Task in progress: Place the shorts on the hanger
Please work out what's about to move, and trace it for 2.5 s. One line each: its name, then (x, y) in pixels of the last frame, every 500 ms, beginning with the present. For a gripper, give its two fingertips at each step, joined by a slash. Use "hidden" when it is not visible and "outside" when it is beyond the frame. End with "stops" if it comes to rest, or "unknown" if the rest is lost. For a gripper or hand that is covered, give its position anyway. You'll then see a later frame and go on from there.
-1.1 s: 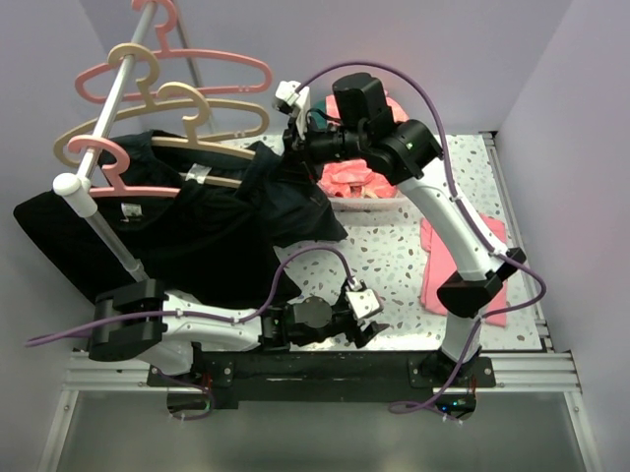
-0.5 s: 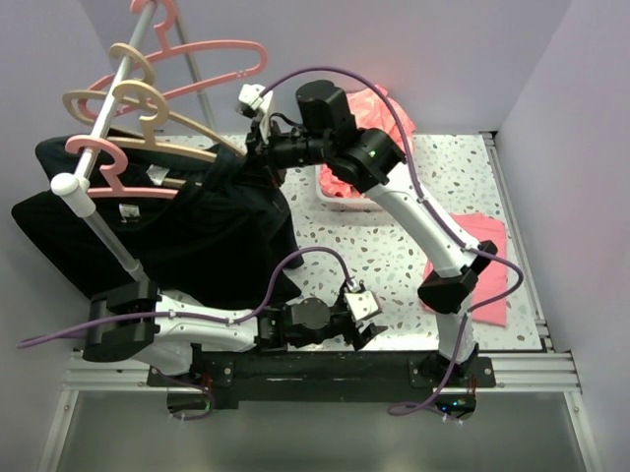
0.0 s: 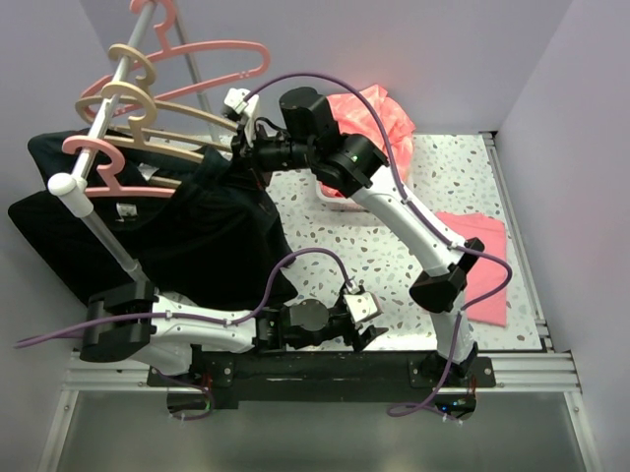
dark shorts: (164, 203) (159, 203) (167, 205) (174, 208) stops
robot's left gripper: (375, 300)/(388, 329) (376, 301)/(388, 329) (377, 301)/(389, 329) (376, 302)/(389, 331) (370, 294)/(387, 323) (349, 286)/(372, 308)
robot's right gripper: (220, 178)/(221, 176) (213, 182)/(214, 180) (211, 185)/(212, 183) (208, 182)/(216, 165) (259, 191)/(288, 158) (365, 210)/(404, 206)

